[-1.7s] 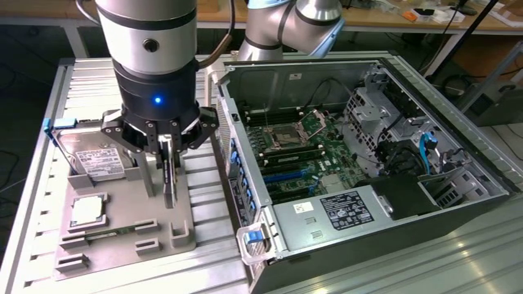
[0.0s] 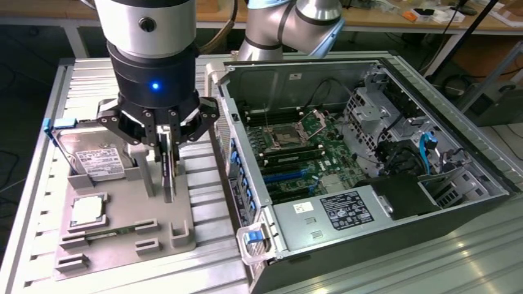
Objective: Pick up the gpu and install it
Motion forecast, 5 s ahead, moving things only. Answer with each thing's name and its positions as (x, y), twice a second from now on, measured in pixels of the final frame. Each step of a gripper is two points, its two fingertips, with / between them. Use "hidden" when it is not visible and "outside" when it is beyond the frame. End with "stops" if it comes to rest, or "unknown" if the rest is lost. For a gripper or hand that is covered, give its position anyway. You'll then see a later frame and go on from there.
graphics card: (167, 165) (166, 162) (166, 159) (166, 157) (166, 154) (165, 152) (165, 151) (165, 149) (164, 146) stops
gripper: (174, 154)/(161, 155) (174, 151)/(160, 152) (173, 149)/(160, 150) (173, 146)/(159, 147) (173, 144)/(159, 145) (172, 143)/(159, 144) (172, 141)/(158, 142) (172, 140)/(158, 140) (172, 138)/(158, 139) stops

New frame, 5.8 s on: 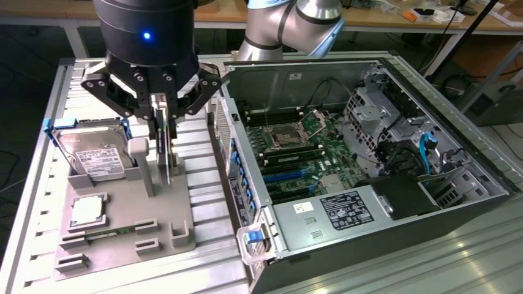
graphics card: (163, 140) (163, 137) (163, 135) (163, 132) (162, 131) (162, 129) (162, 127) (163, 127) stops
gripper: (171, 132)/(156, 133) (171, 130)/(156, 131) (170, 128)/(155, 128) (170, 126)/(155, 126) (170, 124)/(155, 124) (169, 122)/(154, 123) (169, 121)/(154, 122) (170, 121)/(155, 122) (171, 121)/(156, 122) stops

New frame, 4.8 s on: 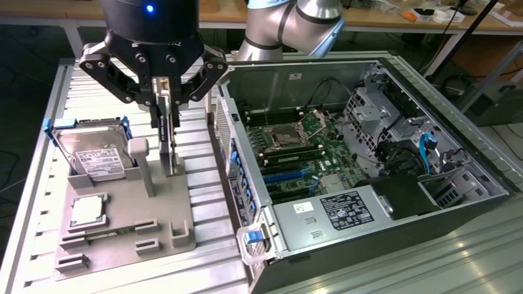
graphics card: (166, 127) (167, 127) (168, 127) (169, 127) (170, 127) (172, 127) (173, 127) (174, 127) stops
gripper: (173, 121)/(158, 121) (175, 121)/(160, 121) (176, 120)/(161, 121) (177, 120)/(162, 121) (178, 120)/(163, 121) (179, 120)/(164, 121) (180, 120)/(165, 121) (182, 120)/(168, 120) stops

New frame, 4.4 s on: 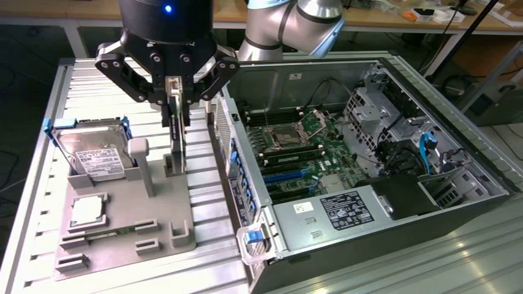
graphics card: (177, 127) (178, 126) (179, 126) (180, 126) (181, 126) (183, 125) (184, 125) (186, 125) (188, 125) stops
gripper: (184, 120)/(169, 120) (185, 120)/(170, 120) (186, 120)/(171, 120) (187, 119)/(172, 120) (188, 119)/(173, 120) (189, 119)/(175, 120) (191, 119)/(176, 120) (192, 119)/(178, 120) stops

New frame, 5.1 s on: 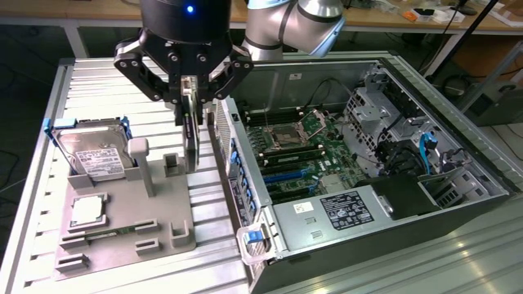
graphics card: (190, 125) (192, 125) (193, 125) (195, 124) (195, 124) (196, 124) (198, 124) (199, 124) (201, 124) stops
gripper: (196, 119)/(182, 119) (197, 118)/(183, 119) (199, 118)/(184, 119) (199, 118)/(185, 119) (200, 118)/(186, 119) (201, 118)/(187, 119) (203, 118)/(189, 118) (204, 118)/(190, 118) (206, 118)/(192, 118) stops

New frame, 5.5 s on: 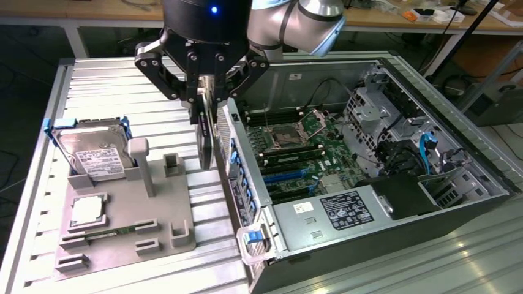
graphics card: (206, 123) (206, 123) (208, 123) (209, 123) (210, 123) (211, 123) (212, 123) (213, 122) stops

